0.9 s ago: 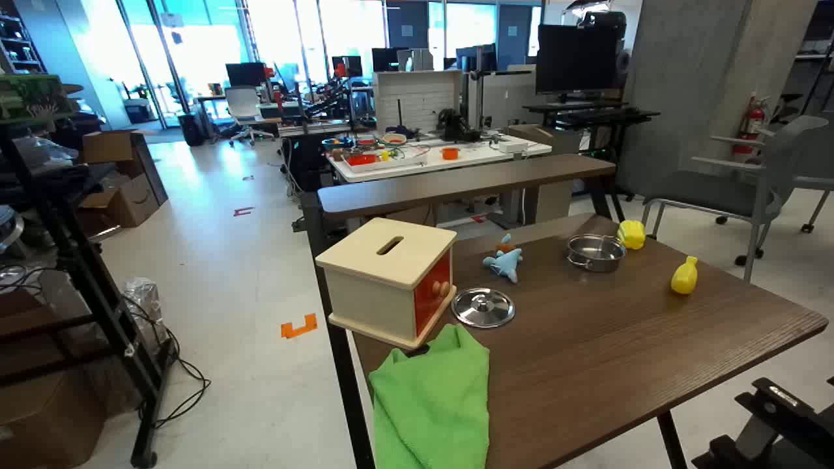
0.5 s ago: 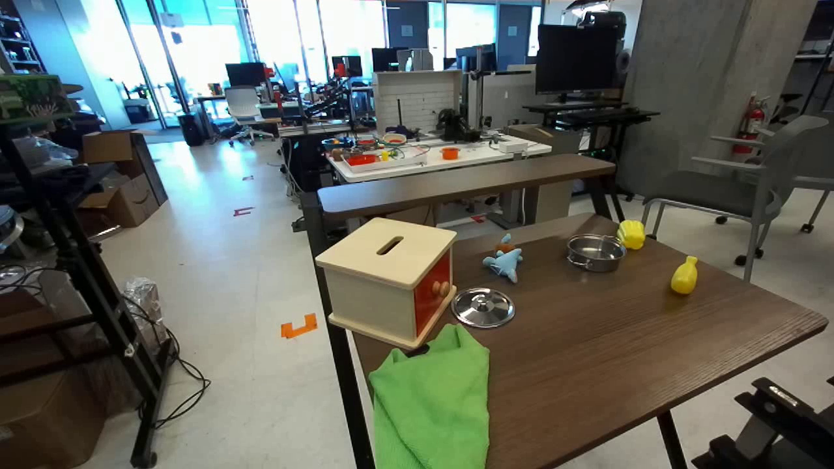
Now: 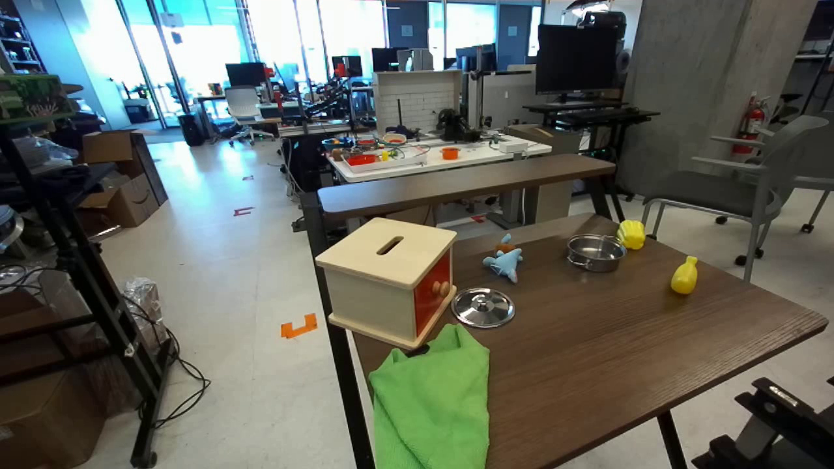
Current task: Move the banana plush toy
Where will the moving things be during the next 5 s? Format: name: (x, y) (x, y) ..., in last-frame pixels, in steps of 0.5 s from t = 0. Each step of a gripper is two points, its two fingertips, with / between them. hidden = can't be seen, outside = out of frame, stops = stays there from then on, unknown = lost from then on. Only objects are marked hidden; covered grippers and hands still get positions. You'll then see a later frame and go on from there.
yellow banana plush toy: (684, 276) (684, 276) (684, 276) (684, 276) (684, 276) (684, 276) (681, 275) (658, 265) (635, 255) (596, 266) (570, 272)
gripper: outside outside outside/(794, 164) (761, 232)/(699, 237) (721, 267)/(662, 270) (707, 284)/(662, 287) (686, 287)/(668, 289) (687, 275)/(675, 279) (637, 263)/(627, 268) (597, 276)/(587, 281) (574, 278)/(565, 283)

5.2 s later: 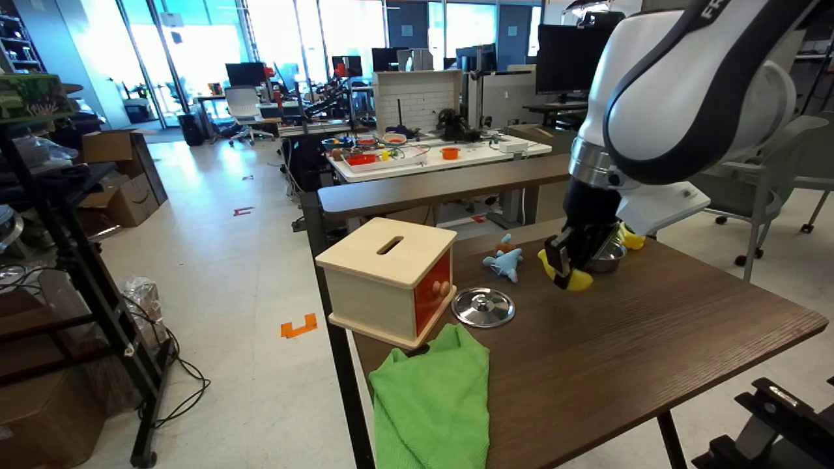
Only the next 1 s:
gripper: (570, 281)/(560, 285) (566, 281)/(553, 287) (581, 266)/(549, 282)

